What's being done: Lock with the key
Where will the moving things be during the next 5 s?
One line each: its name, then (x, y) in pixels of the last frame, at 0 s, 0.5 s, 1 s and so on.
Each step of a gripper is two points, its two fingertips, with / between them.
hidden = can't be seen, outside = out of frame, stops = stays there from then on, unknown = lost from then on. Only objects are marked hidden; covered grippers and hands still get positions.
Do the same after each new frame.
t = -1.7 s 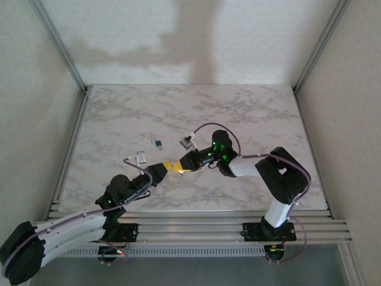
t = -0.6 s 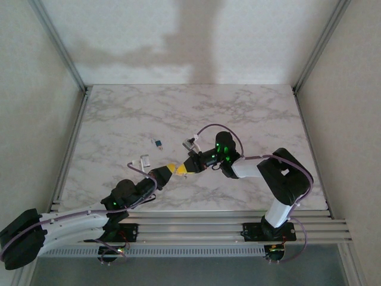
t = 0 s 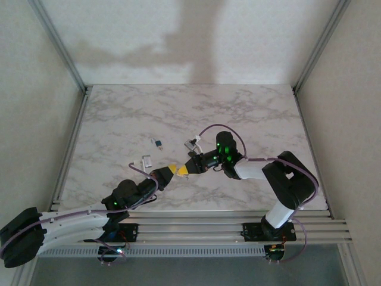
robot's left gripper: (175, 166)/(175, 166) (175, 167)/(175, 167) (175, 168)/(175, 168) (177, 168)/(177, 168) (177, 168)/(177, 168) (179, 167)/(179, 167) (178, 167)/(178, 167) (179, 167)/(179, 167) (180, 169)/(180, 169) (180, 168)/(180, 168) (182, 168)/(183, 168)

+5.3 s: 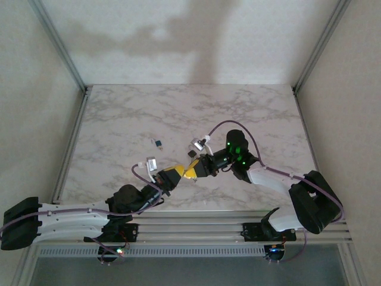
brass padlock: (188, 176) (186, 173) (184, 172) (183, 173) (184, 174) (185, 173) (185, 171) (184, 171) (183, 165) (185, 157) (186, 155)
silver keys on ring: (195, 179) (193, 176) (191, 176) (191, 177) (191, 178) (191, 178) (192, 177) (190, 176) (189, 170) (192, 161) (193, 160)
robot's left gripper: (184, 168)/(184, 168) (182, 165)/(182, 165) (180, 163)/(180, 163) (181, 165)/(181, 165) (182, 166)/(182, 166) (180, 165)/(180, 165) (181, 164)/(181, 164) (181, 165)/(181, 164) (180, 160)/(180, 160) (182, 152)/(182, 152) (184, 151)/(184, 151)
robot's right gripper: (186, 175)/(185, 175) (184, 172)/(184, 171) (183, 170)/(182, 170) (181, 171)/(181, 171) (182, 173)/(182, 173) (181, 173)/(180, 173) (180, 172)/(181, 172) (188, 161)/(190, 161) (195, 156)/(198, 157) stops

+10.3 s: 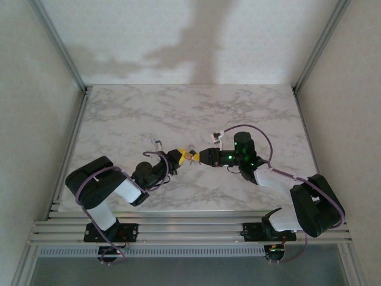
brass padlock: (188, 155) (188, 155) (188, 154) (189, 155) (189, 155) (189, 155) (188, 153) (186, 151) (187, 145) (210, 139) (220, 144)
silver keys on ring: (193, 160) (193, 160) (193, 160) (194, 161) (194, 161) (194, 161) (194, 159) (195, 158) (205, 153) (229, 147) (233, 148)
robot's left gripper: (185, 151)/(185, 151) (187, 150)/(187, 150) (187, 150)/(187, 150) (187, 150)/(187, 150) (187, 151)/(187, 151) (187, 151)/(187, 151) (185, 148)/(185, 148) (180, 145)/(180, 145) (183, 138)/(183, 138) (208, 133)/(208, 133) (220, 139)/(220, 139)
robot's right gripper: (194, 158)/(196, 158) (194, 159)/(195, 160) (194, 159)/(195, 159) (195, 159)/(195, 159) (195, 159)/(195, 159) (195, 159)/(195, 159) (196, 157)/(196, 157) (198, 156)/(198, 156) (207, 151)/(207, 151) (231, 147)/(231, 147) (236, 148)/(236, 148)

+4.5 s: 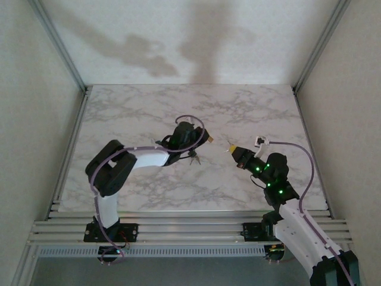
brass padlock: (210, 139) (220, 144) stops
robot's left gripper: (208, 133)/(208, 133) (220, 139)/(220, 139) (223, 138)/(223, 138) (220, 140)/(225, 139) (212, 139)/(223, 138) (188, 119)/(209, 114) (145, 132)/(168, 129) (128, 133)/(151, 129) (117, 141)/(140, 136) stops
robot's right gripper: (231, 147)/(231, 147) (236, 148)/(236, 148) (236, 148)/(236, 148) (236, 148)/(236, 148) (237, 149)/(237, 149) (236, 153)/(236, 154) (238, 146)/(238, 146) (234, 146)/(235, 146) (233, 143)/(234, 143) (233, 145)/(233, 145) (231, 146)/(231, 146)

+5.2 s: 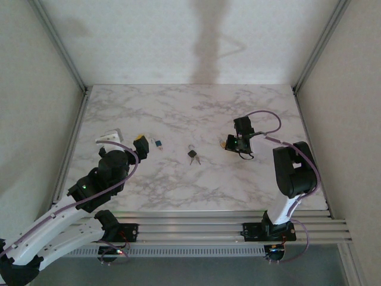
robot's right gripper: (231, 146)/(231, 146) (229, 145)/(232, 146) (222, 140)/(239, 144) (208, 149)/(228, 149) (194, 151)/(212, 148) (187, 155)/(204, 150) (188, 159)/(202, 153) (188, 159)/(199, 154) (187, 158)/(196, 154) stops

